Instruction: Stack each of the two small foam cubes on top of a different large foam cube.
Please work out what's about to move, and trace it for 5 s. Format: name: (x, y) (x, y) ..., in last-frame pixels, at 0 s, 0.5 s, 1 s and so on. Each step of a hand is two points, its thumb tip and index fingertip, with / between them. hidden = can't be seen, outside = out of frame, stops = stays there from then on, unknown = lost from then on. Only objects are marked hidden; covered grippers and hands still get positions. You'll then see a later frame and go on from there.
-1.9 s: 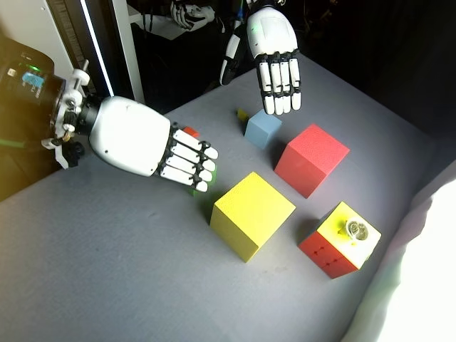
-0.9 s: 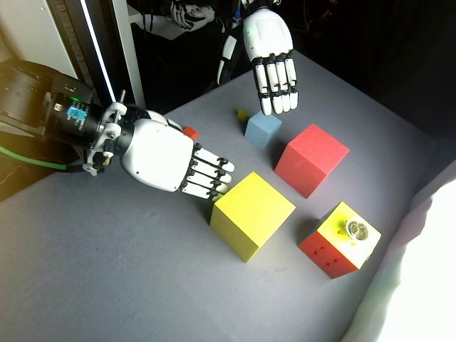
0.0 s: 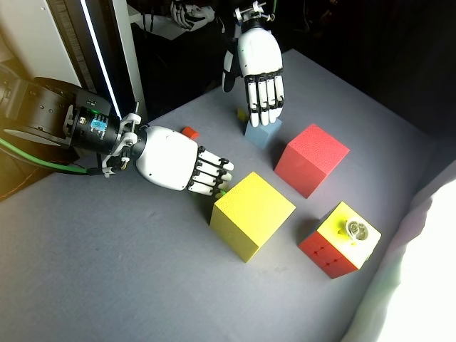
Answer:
small light blue foam cube: (263, 129) (263, 129) (263, 129) (263, 129) (263, 129) (263, 129) (263, 129) (262, 128) (261, 128) (258, 124) (259, 118)
left robot hand: (181, 152)/(232, 167) (183, 154)/(237, 166) (180, 157)/(235, 172) (179, 157)/(236, 170) (180, 157)/(237, 166) (180, 157)/(236, 167) (180, 157)/(236, 167) (180, 158)/(232, 167) (180, 159)/(227, 167) (181, 159)/(220, 165) (183, 152)/(219, 153)
right robot hand: (226, 91)/(255, 126) (234, 99)/(259, 132) (239, 105)/(263, 137) (241, 107)/(267, 140) (242, 108)/(268, 141) (243, 111)/(271, 145) (241, 115)/(273, 149) (242, 118)/(270, 150) (244, 121)/(266, 151) (243, 119)/(261, 144) (244, 115)/(260, 135)

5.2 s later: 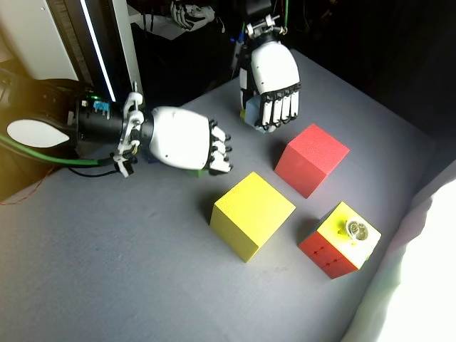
small green foam cube: (197, 154) (241, 121) (257, 175) (258, 184) (259, 188) stops
small light blue foam cube: (262, 113) hidden (299, 95) (302, 102) (306, 110) (310, 118) (317, 126) (321, 131) (321, 135) (318, 135) (316, 132)
left robot hand: (185, 143)/(224, 140) (224, 102)/(265, 97) (240, 155)/(291, 154) (241, 165)/(294, 166) (242, 170)/(294, 172) (242, 174)/(295, 178) (242, 175)/(295, 178) (242, 175)/(296, 178) (242, 175)/(297, 179) (242, 173)/(301, 181) (241, 167)/(310, 185)
right robot hand: (247, 110)/(264, 130) (261, 89)/(278, 114) (278, 92)/(297, 112) (283, 99)/(301, 119) (287, 107)/(304, 128) (291, 115)/(306, 136) (298, 122)/(313, 143) (301, 127)/(316, 148) (301, 131)/(316, 152) (296, 136)/(320, 161) (285, 140)/(324, 177)

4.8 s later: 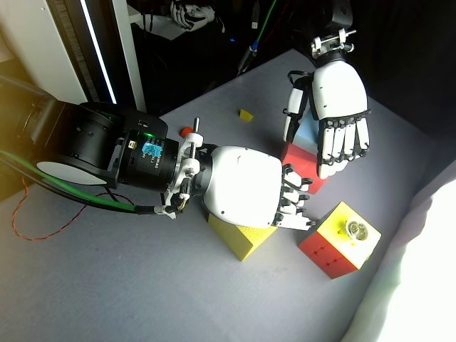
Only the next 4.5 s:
left robot hand: (241, 169)/(308, 183) (241, 163)/(316, 188) (246, 154)/(320, 192) (243, 143)/(319, 187) (243, 134)/(330, 180) (231, 120)/(333, 164) (184, 141)/(263, 171) (145, 158)/(206, 177) (142, 160)/(202, 181) (139, 161)/(197, 185)
right robot hand: (287, 141)/(323, 177) (280, 138)/(328, 177) (272, 131)/(334, 174) (261, 125)/(328, 169) (246, 116)/(310, 163) (234, 103)/(297, 148) (218, 93)/(271, 138) (205, 82)/(247, 127) (200, 72)/(233, 113) (195, 61)/(219, 98)

